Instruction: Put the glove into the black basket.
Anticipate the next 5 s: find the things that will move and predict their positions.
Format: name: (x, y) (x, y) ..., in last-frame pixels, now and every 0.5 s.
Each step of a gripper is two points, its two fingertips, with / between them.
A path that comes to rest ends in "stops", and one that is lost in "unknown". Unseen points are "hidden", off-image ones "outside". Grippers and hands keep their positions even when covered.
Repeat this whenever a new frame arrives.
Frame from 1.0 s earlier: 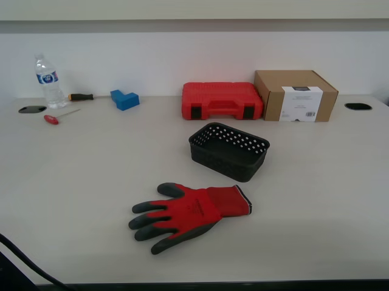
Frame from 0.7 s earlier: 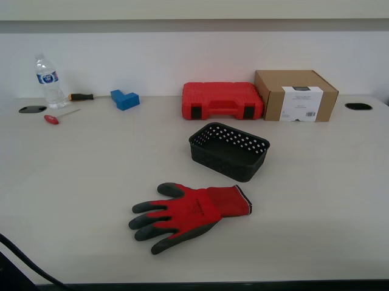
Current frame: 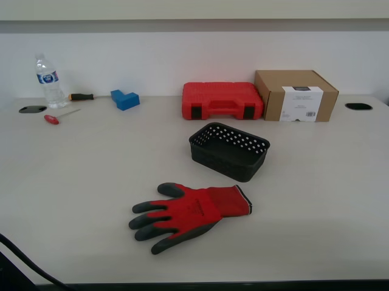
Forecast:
red and black work glove: (189, 215) (189, 215) (189, 215) (189, 215) (189, 215) (189, 215) (189, 215) (190, 215) (192, 212) (192, 202) (187, 181)
robot's right gripper: outside outside outside (302, 59)/(302, 59) (218, 120)/(218, 120) (193, 178)/(193, 178) (198, 186)/(198, 186) (203, 196)/(205, 194) (207, 201)/(218, 186) (212, 210)/(216, 203) (199, 163)/(200, 162)

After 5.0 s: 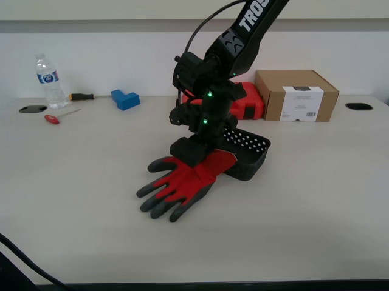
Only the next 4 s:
red and black work glove: (187, 181) (197, 134) (228, 110) (232, 122) (234, 132) (236, 137) stops
robot's right gripper: (199, 163)/(200, 162) (196, 92)/(197, 91) (235, 92)/(236, 92) (240, 118)/(241, 118) (239, 116)/(240, 116) (231, 90)/(241, 90) (228, 79)/(238, 79) (228, 79)/(238, 79) unknown

